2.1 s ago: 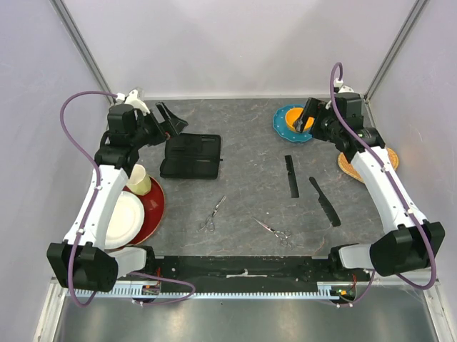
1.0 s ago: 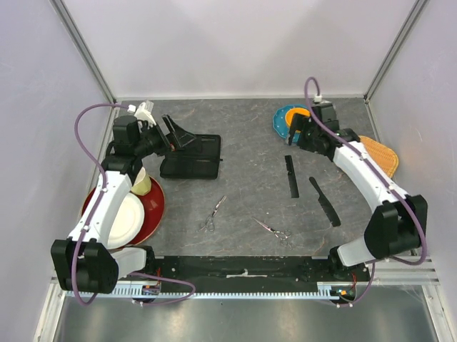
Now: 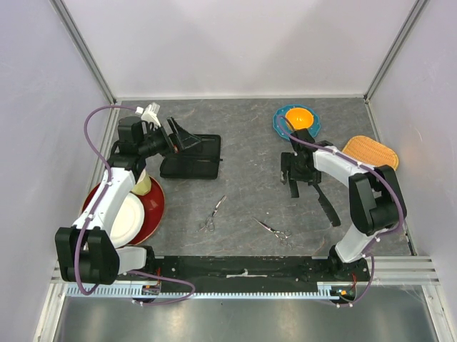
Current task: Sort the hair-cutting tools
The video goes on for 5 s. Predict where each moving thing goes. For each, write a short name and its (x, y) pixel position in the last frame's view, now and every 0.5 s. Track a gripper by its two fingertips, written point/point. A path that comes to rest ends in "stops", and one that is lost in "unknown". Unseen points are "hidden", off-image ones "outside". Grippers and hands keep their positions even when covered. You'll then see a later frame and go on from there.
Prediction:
robot's right gripper: (286, 183)/(308, 184) (284, 182)/(300, 183) (286, 181)/(298, 182) (288, 181)/(295, 182) (289, 181)/(295, 182) (288, 181)/(294, 181) (288, 180)/(292, 180) (282, 171)/(304, 172) (282, 175)/(296, 176) (282, 180)/(293, 181) (282, 180)/(292, 181)

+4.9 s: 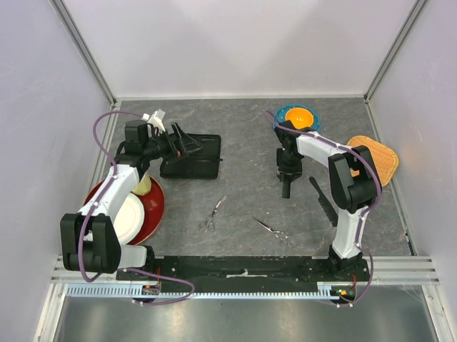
straight black comb: (287, 177) (286, 177) (286, 177) (287, 177) (287, 177) (287, 177) (286, 177) (286, 177) (286, 177) (285, 170) (273, 158)
robot's left gripper: (188, 153)/(201, 146) (188, 153)/(201, 146) (188, 153)/(201, 146) (189, 154)/(202, 146) (190, 154)/(202, 146) (190, 154)/(202, 146) (191, 154)/(203, 147) (191, 154)/(203, 147) (191, 154)/(203, 147) (193, 155)/(204, 147) (213, 163)/(223, 157)
robot's right gripper: (282, 180)/(292, 181) (282, 180)/(291, 181) (283, 180)/(290, 181) (284, 181)/(292, 182) (282, 175)/(293, 176) (282, 179)/(293, 180) (283, 181)/(291, 182) (284, 181)/(290, 182) (284, 180)/(290, 181) (283, 175)/(289, 176) (270, 159)/(276, 161)

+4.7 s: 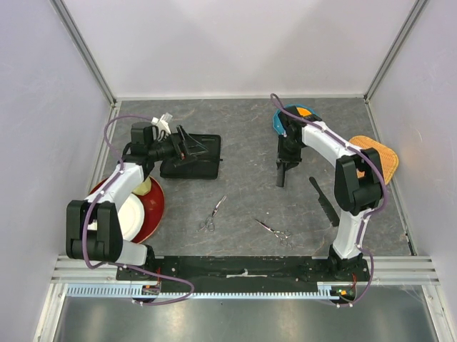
straight black comb: (283, 165) (263, 150) (244, 139) (226, 134) (208, 128) (191, 124) (190, 123) (197, 124) (218, 134) (230, 140) (235, 139)
open black tool case: (191, 156) (191, 156) (191, 156) (191, 156) (191, 156) (191, 156) (192, 156) (199, 157) (230, 162) (237, 166) (237, 166)
robot's left gripper: (198, 157)/(208, 149) (230, 169)/(240, 165) (239, 160)/(251, 158) (243, 156)/(243, 156) (225, 153)/(225, 153) (192, 141)/(192, 141) (192, 144)/(192, 144) (199, 147)/(199, 147) (217, 157)/(217, 157) (225, 164)/(225, 164) (226, 161)/(226, 161)
robot's right gripper: (279, 168)/(285, 169) (260, 149)/(265, 152) (243, 142)/(248, 145) (237, 141)/(247, 147) (236, 140)/(252, 148) (214, 170)/(229, 175) (210, 166)/(216, 170) (227, 169)/(227, 169) (261, 176)/(261, 176) (260, 175)/(276, 176) (258, 140)/(274, 135)

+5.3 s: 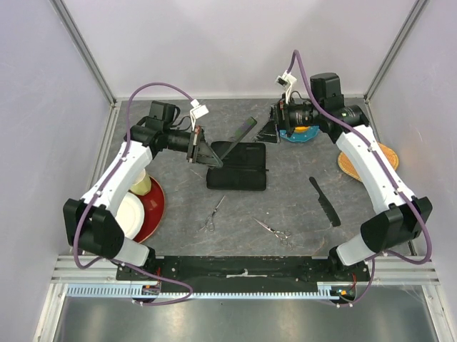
straight black comb: (237, 140) (239, 146) (240, 152) (240, 152) (240, 151) (241, 146) (248, 152) (255, 168) (257, 174) stops
robot's left gripper: (223, 164)/(223, 164) (223, 173)/(223, 173) (225, 174)/(225, 174) (225, 173)/(225, 173) (225, 172)/(225, 172) (207, 152)/(219, 156) (209, 154)/(215, 152) (213, 180)/(218, 178) (213, 182)/(217, 180) stops
robot's right gripper: (254, 138)/(263, 129) (247, 141)/(249, 132) (247, 142)/(247, 137) (248, 144)/(248, 142) (248, 140)/(248, 140) (251, 136)/(251, 136) (267, 150)/(267, 150) (275, 163)/(275, 163) (275, 170)/(275, 170) (270, 173)/(270, 173) (273, 173)/(273, 173)

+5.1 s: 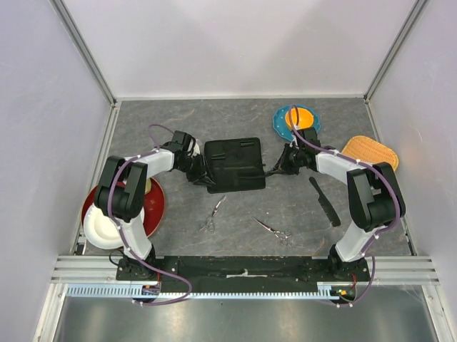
straight black comb: (257, 175) (246, 174) (237, 173) (232, 172) stops
black comb with handle: (325, 202) (325, 202) (325, 202) (325, 202) (325, 202) (325, 202) (325, 202) (325, 202) (319, 201) (308, 198) (300, 196)
robot's left gripper: (211, 184)/(215, 182) (211, 185)/(214, 184) (213, 186)/(214, 185) (213, 187)/(214, 186) (212, 189)/(213, 189) (212, 189)/(213, 189) (202, 165)/(210, 163) (201, 168)/(211, 167) stops
robot's right gripper: (273, 172)/(273, 172) (264, 168)/(264, 168) (247, 170)/(247, 170) (242, 169)/(244, 170) (239, 166)/(248, 169) (254, 161)/(263, 165) (288, 161)/(304, 162) (308, 183)/(326, 184) (314, 189)/(320, 190) (312, 188)/(313, 189) (303, 185)/(305, 185)

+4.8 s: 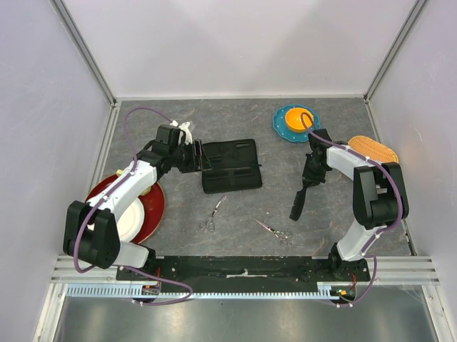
black comb with handle: (301, 196) (299, 195) (300, 196) (300, 195) (298, 193) (295, 189) (267, 181) (243, 168) (237, 159) (232, 150) (232, 153)
robot's left gripper: (202, 168)/(212, 167) (203, 169)/(213, 167) (203, 170)/(213, 168) (203, 170)/(213, 169) (205, 170)/(215, 169) (207, 170)/(216, 169) (217, 173)/(226, 171) (225, 177)/(235, 175) (233, 174)/(233, 174) (235, 158)/(235, 158) (235, 164)/(235, 164)
robot's right gripper: (304, 186)/(306, 186) (301, 181)/(302, 181) (300, 184)/(307, 186) (303, 186)/(305, 187) (301, 185)/(303, 186) (299, 180)/(300, 181) (278, 170)/(279, 171) (247, 151)/(248, 152) (237, 144)/(239, 146) (227, 129)/(242, 129) (235, 132)/(240, 120)

